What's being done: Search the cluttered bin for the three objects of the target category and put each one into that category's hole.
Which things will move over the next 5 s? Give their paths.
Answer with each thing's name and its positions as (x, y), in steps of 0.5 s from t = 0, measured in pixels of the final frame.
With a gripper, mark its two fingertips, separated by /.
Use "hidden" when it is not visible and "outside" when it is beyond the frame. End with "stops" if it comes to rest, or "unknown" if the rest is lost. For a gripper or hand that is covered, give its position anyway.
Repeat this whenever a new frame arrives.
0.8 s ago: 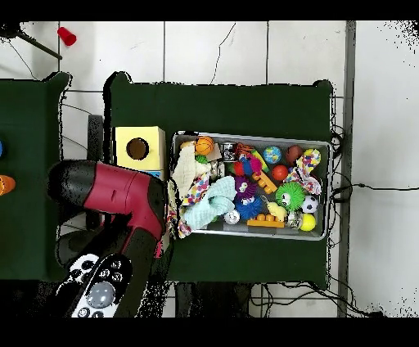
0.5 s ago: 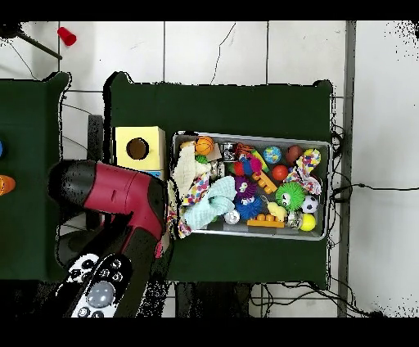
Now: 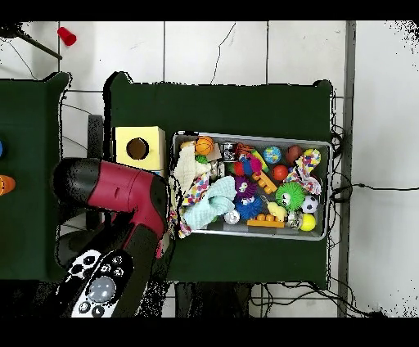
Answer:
gripper: (137, 188)/(137, 203) (138, 189)/(137, 203) (136, 201)/(136, 201) (128, 199)/(128, 199) (123, 199)/(123, 199) (126, 199)/(126, 199) (126, 199)/(126, 199) (147, 203)/(147, 203) (148, 204)/(148, 204) (146, 197)/(146, 197) (163, 183)/(163, 183)

